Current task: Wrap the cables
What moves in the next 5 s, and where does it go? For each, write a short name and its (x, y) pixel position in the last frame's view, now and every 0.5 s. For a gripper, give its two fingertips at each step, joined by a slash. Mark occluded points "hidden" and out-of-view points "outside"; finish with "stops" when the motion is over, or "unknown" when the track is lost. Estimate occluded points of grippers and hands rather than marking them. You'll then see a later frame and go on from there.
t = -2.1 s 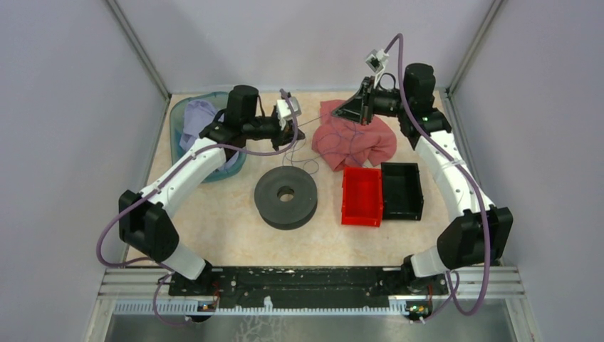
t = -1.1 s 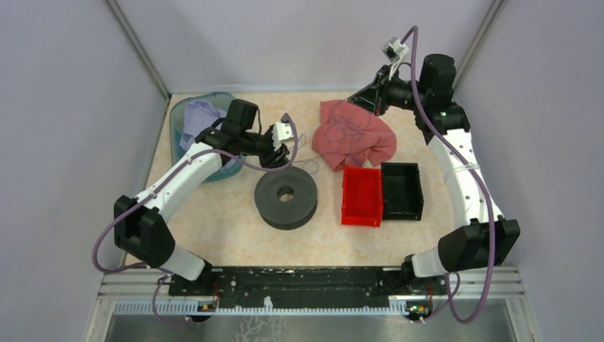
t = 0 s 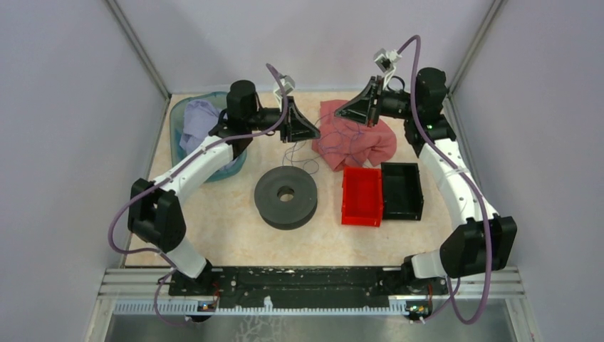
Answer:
thin blue cable: (324, 144) (319, 147) (315, 150) (314, 151) (313, 152) (313, 153) (314, 153) (321, 145) (330, 136) stops
robot's left gripper: (320, 133)/(320, 135) (316, 132)/(316, 132) (309, 139)/(309, 139) (310, 142)/(310, 142) (310, 143)/(310, 143) (309, 145)/(309, 145) (309, 145)/(309, 145) (306, 143)/(308, 150) (289, 158)/(293, 181) (282, 200)/(281, 224) (287, 202)/(285, 227)
robot's right gripper: (334, 112)/(334, 112) (336, 125)/(341, 117) (323, 132)/(327, 121) (318, 129)/(320, 124) (318, 129)/(319, 126) (320, 133)/(321, 131) (321, 134)/(321, 133) (323, 133)/(323, 133) (357, 93)/(357, 93) (360, 93)/(360, 93) (360, 99)/(360, 99)

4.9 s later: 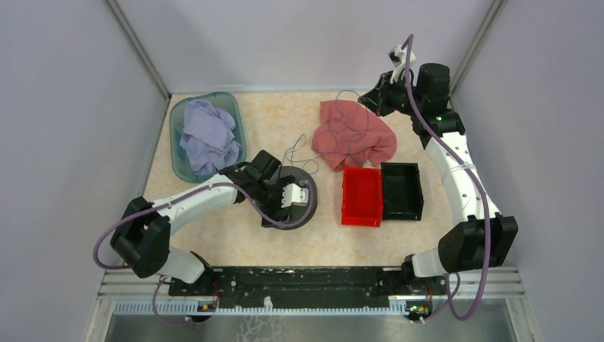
dark grey spool with green core: (286, 197) (292, 200) (297, 196) (292, 192) (286, 191) (287, 188) stops
thin blue cable: (331, 135) (332, 133) (337, 125) (338, 124) (335, 125) (323, 132) (321, 135) (317, 139) (307, 151) (304, 159) (301, 161)
robot's left gripper: (287, 201)/(284, 226) (292, 205)/(291, 225) (293, 187)/(295, 198) (289, 187)/(290, 186) (282, 185)/(283, 180) (284, 181)/(284, 173) (284, 180)/(285, 171) (283, 181)/(284, 171) (281, 180)/(283, 172) (276, 175)/(282, 173) (269, 179)/(277, 184)
robot's right gripper: (360, 98)/(360, 98) (363, 94)/(363, 94) (370, 76)/(370, 76) (372, 74)/(372, 74) (370, 75)/(370, 75) (349, 85)/(349, 85) (345, 91)/(345, 91) (338, 96)/(338, 96) (315, 121)/(315, 121) (304, 140)/(304, 140) (299, 146)/(299, 146)

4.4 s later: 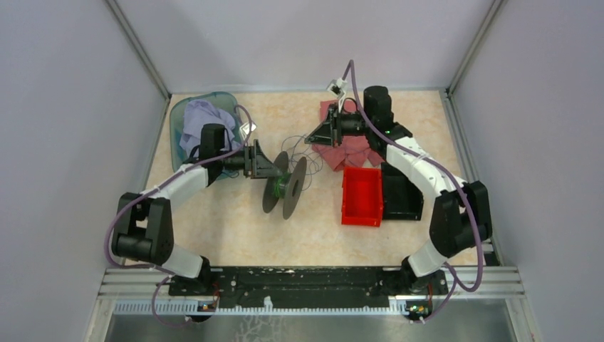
dark grey spool with green core: (284, 185) (284, 187) (283, 188) (282, 190) (281, 193) (280, 194) (279, 195) (275, 196) (273, 197) (264, 178) (262, 164)
thin blue cable: (304, 159) (302, 161) (299, 163) (298, 163) (297, 162) (297, 161) (299, 161) (299, 160) (303, 158) (310, 148) (315, 143)
robot's left gripper: (277, 175)/(282, 173) (269, 179)/(277, 184) (266, 181)/(275, 187) (265, 175)/(276, 182) (269, 173)/(280, 180) (270, 171)/(280, 177) (268, 168)/(280, 174) (263, 175)/(273, 182) (263, 178)/(264, 179) (254, 155)/(254, 155) (257, 149)/(257, 149)
robot's right gripper: (304, 140)/(304, 140) (299, 146)/(299, 146) (298, 146)/(298, 146) (295, 154)/(295, 154) (296, 155)/(296, 155) (295, 155)/(295, 155) (295, 161)/(295, 161) (299, 157)/(299, 157) (307, 143)/(307, 143) (328, 116)/(328, 116) (339, 103)/(339, 103)

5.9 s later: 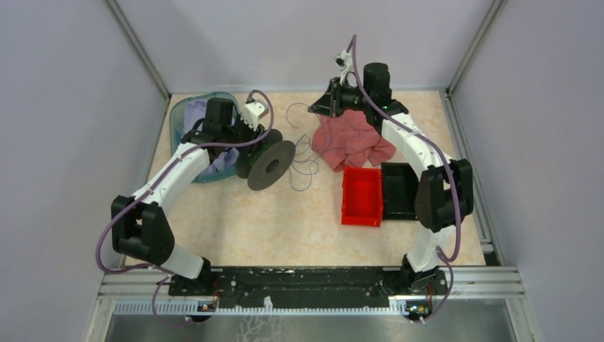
dark grey spool with green core: (265, 160) (261, 163) (256, 167) (260, 158) (265, 147) (262, 148) (259, 151) stops
robot's left gripper: (256, 140)/(263, 146) (250, 142)/(259, 149) (247, 150)/(249, 152) (252, 144)/(252, 144) (256, 130)/(256, 130) (252, 129)/(257, 131) (247, 129)/(257, 134) (249, 135)/(249, 136) (256, 128)/(256, 128) (252, 123)/(258, 127) (248, 123)/(259, 130)
robot's right gripper: (308, 109)/(308, 109) (285, 120)/(285, 120) (280, 122)/(280, 122) (292, 111)/(292, 111) (301, 101)/(301, 101) (295, 93)/(295, 93) (272, 105)/(272, 105) stops

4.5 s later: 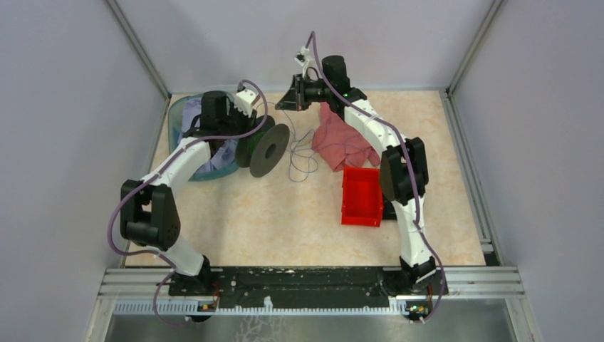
dark grey spool with green core: (261, 146) (258, 150) (255, 155) (257, 160) (262, 158) (277, 149) (290, 147) (291, 152) (287, 159) stops
thin blue cable: (298, 147) (297, 146) (296, 146) (300, 142) (312, 133) (339, 123) (352, 115) (339, 120) (325, 130) (318, 134) (317, 135)
robot's left gripper: (253, 124)/(258, 127) (249, 122)/(260, 130) (243, 128)/(256, 137) (246, 145)/(246, 145) (255, 142)/(255, 142) (268, 124)/(268, 124) (286, 130)/(286, 130) (286, 136)/(286, 136) (282, 138)/(287, 140) (283, 142)/(284, 143) (285, 135)/(285, 135)
robot's right gripper: (275, 108)/(275, 108) (273, 106)/(273, 106) (271, 108)/(271, 108) (276, 109)/(276, 109) (322, 86)/(322, 86) (418, 47)/(418, 47) (401, 58)/(401, 58) (375, 68)/(375, 68) (343, 84)/(343, 84) (326, 95)/(326, 95) (327, 95)/(327, 95)

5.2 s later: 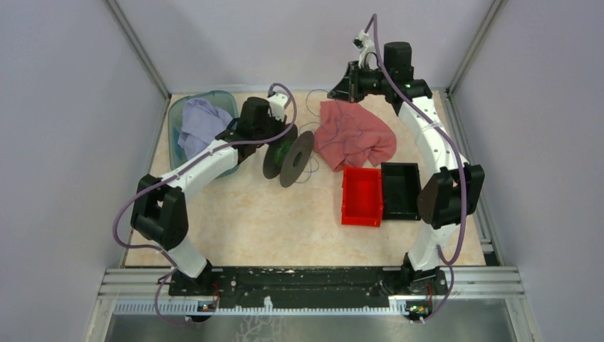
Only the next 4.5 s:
thin blue cable: (317, 135) (317, 135) (317, 135) (316, 135) (311, 137) (306, 140) (305, 143) (305, 147) stops
robot's left gripper: (286, 134)/(286, 134) (284, 136)/(286, 137) (281, 138)/(285, 140) (278, 136)/(286, 140) (272, 136)/(283, 142) (270, 139)/(282, 145) (262, 141)/(278, 150) (268, 140)/(283, 149) (271, 139)/(287, 144) (273, 133)/(289, 137)
robot's right gripper: (327, 96)/(327, 96) (328, 95)/(328, 95) (328, 95)/(328, 95) (326, 95)/(326, 95) (309, 100)/(309, 100) (305, 101)/(305, 101) (298, 112)/(298, 112) (301, 122)/(301, 122) stops

